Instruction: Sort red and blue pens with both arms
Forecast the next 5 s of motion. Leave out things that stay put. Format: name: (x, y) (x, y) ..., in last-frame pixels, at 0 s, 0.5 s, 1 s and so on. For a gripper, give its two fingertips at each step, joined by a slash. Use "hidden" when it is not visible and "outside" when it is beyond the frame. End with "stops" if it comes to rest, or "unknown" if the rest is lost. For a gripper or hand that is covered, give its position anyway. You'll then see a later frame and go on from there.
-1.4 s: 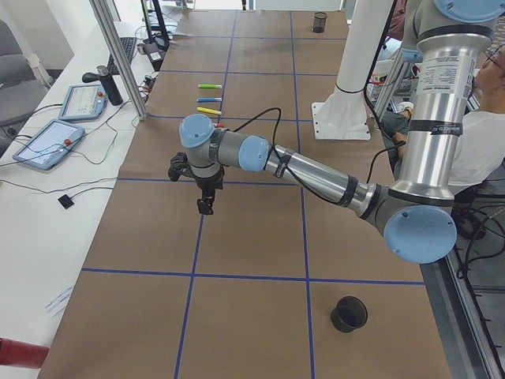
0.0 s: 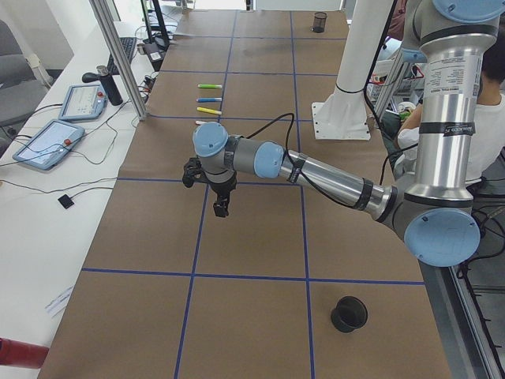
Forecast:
robot's left gripper: (225, 214)/(232, 190) (224, 212)/(231, 188) (221, 205)/(227, 181) (221, 197)/(228, 174) (219, 179)/(228, 159) (213, 151)/(222, 135) (208, 139)/(216, 125) (210, 130)/(217, 118) (211, 131)/(217, 121) (217, 131)/(222, 123) (219, 130)/(221, 126)
robot's right gripper: (248, 14)/(246, 7) (247, 14)/(246, 7) (248, 15)/(246, 8) (248, 15)/(246, 9) (249, 16)/(247, 10) (247, 17)/(245, 11) (246, 20)/(244, 15) (247, 23)/(244, 17) stops

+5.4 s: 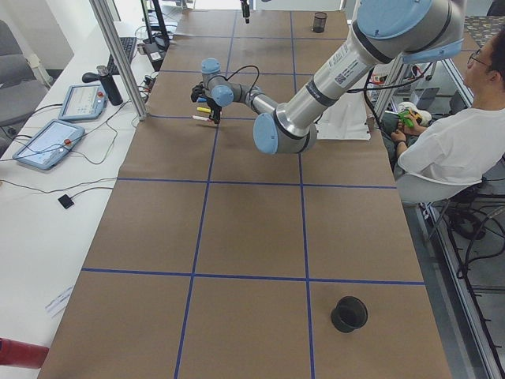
white marker with red cap: (206, 119) (211, 133) (216, 147) (221, 159) (226, 165) (231, 171) (234, 173) (236, 172) (240, 173) (243, 174) (245, 173)
robot's left gripper: (217, 124)/(218, 122) (214, 123)/(215, 121) (222, 141)/(223, 138) (240, 167)/(240, 164) (249, 177)/(248, 173) (251, 176)/(250, 172) (251, 175)/(251, 171) (253, 174)/(252, 170) (254, 173)/(254, 169) (261, 176)/(260, 172) (263, 176)/(262, 172)
robot's right gripper: (247, 27)/(244, 21) (239, 33)/(239, 28) (235, 51)/(235, 46) (233, 74)/(234, 67) (222, 89)/(223, 81) (215, 97)/(216, 89) (213, 102)/(214, 95) (213, 102)/(213, 99) (213, 100)/(213, 99) (213, 92)/(213, 92) (216, 96)/(216, 93)

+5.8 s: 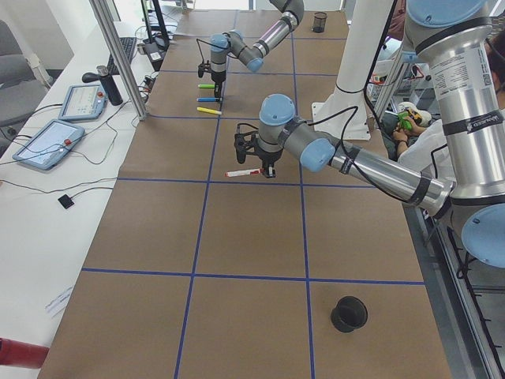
white marker with red cap: (248, 172) (253, 178) (259, 187) (272, 229) (289, 265) (323, 279) (351, 290) (364, 295) (378, 300) (377, 305) (367, 311)
blue pen: (209, 99) (209, 93) (209, 86) (216, 76) (224, 67) (231, 60) (238, 53) (242, 47) (247, 40) (251, 35) (255, 31)
robot's left gripper: (265, 174)/(264, 170) (265, 173)/(265, 169) (277, 188)/(276, 184) (290, 232)/(289, 227) (309, 272)/(309, 267) (347, 283)/(346, 278) (375, 287)/(373, 281) (386, 293)/(383, 287) (393, 298)/(390, 292) (394, 302)/(391, 296) (389, 312)/(375, 290)
robot's right gripper: (217, 103)/(218, 99) (217, 101)/(217, 100) (218, 89)/(218, 88) (228, 77)/(229, 75) (233, 71)/(233, 70) (241, 63)/(241, 62) (247, 58)/(248, 57) (252, 48)/(252, 47) (254, 43)/(255, 42) (259, 40)/(260, 39) (264, 36)/(265, 35)

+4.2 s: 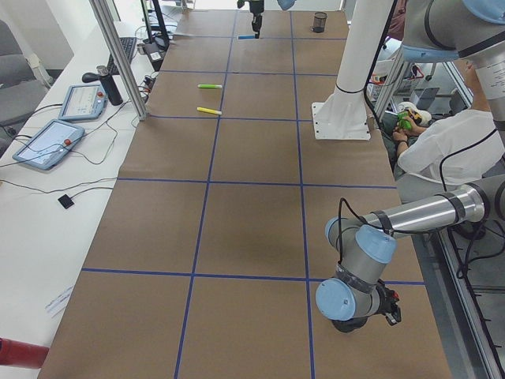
white marker with red cap: (383, 302) (373, 308) (362, 314) (354, 318) stops
blue pen: (249, 37) (253, 33) (257, 30) (260, 23) (262, 10) (268, 3) (279, 1) (297, 2) (313, 2) (321, 3) (323, 5)
robot's left gripper: (395, 300)/(392, 294) (391, 303)/(388, 297) (379, 317)/(361, 287) (337, 312)/(324, 281) (291, 296)/(283, 266) (251, 270)/(247, 241) (229, 246)/(229, 219) (212, 229)/(216, 204) (210, 222)/(215, 197) (210, 218)/(216, 193) (210, 215)/(217, 190)
robot's right gripper: (257, 42)/(257, 41) (261, 38)/(262, 38) (266, 35)/(267, 34) (268, 29)/(269, 28) (268, 15)/(269, 13) (276, 6)/(277, 4) (292, 1)/outside outside outside outside (329, 2)/(329, 2)

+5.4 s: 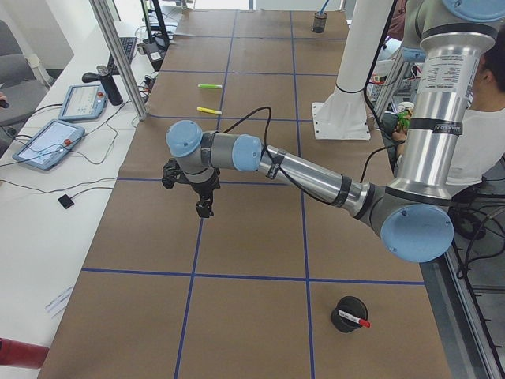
blue pen: (324, 6) (323, 13) (321, 20) stops
robot's left gripper: (210, 214)/(217, 189) (210, 214)/(217, 189) (211, 215)/(217, 190) (211, 215)/(217, 190) (220, 220)/(226, 195) (221, 229)/(228, 204) (217, 233)/(224, 208) (216, 234)/(223, 209) (216, 238)/(223, 213) stops
robot's right gripper: (329, 4)/(329, 3) (328, 6)/(328, 5) (325, 7)/(325, 5) (308, 11)/(308, 9) (284, 14)/(282, 10) (265, 11)/(263, 5) (248, 15)/(247, 8) (238, 14)/(238, 8) (241, 11)/(241, 5) stops

